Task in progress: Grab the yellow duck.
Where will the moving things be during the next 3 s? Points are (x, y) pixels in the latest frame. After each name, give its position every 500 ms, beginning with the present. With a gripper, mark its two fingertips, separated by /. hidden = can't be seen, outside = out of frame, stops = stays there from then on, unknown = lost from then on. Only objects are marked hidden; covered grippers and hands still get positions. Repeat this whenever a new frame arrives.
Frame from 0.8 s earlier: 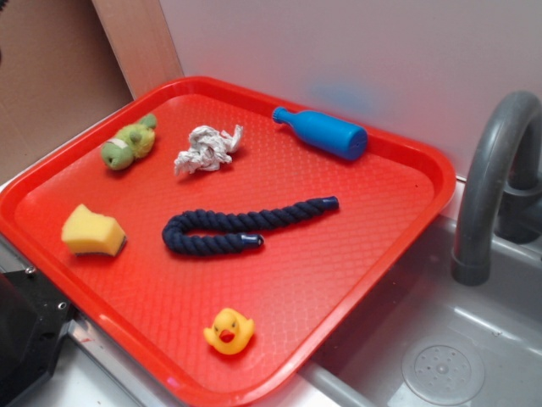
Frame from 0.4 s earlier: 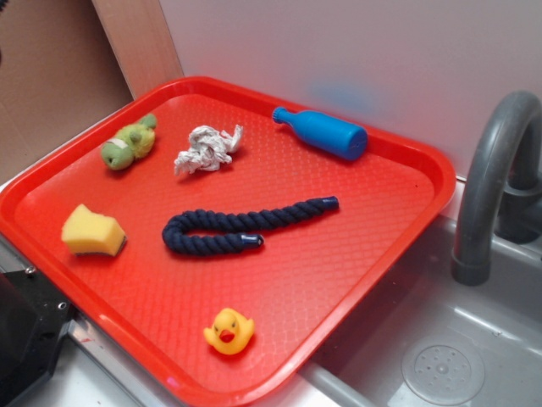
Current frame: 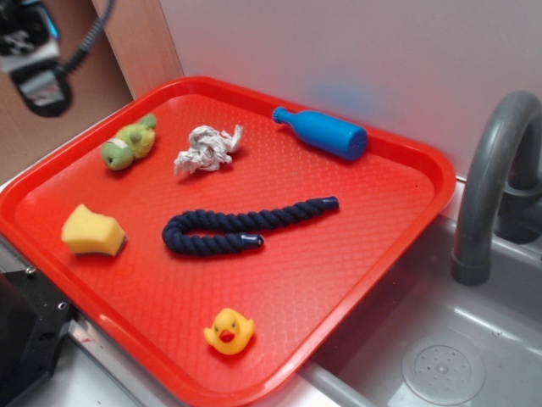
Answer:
yellow rubber duck: (229, 332) (229, 332) (229, 332) (229, 332) (224, 335) (197, 261) (180, 217)
robot's right gripper: (61, 51)/(69, 96) (179, 118)/(141, 185) (228, 225)/(159, 276) (257, 306)/(189, 352) (253, 332)/(208, 373) (230, 288)/(204, 326) (178, 151)/(176, 182)

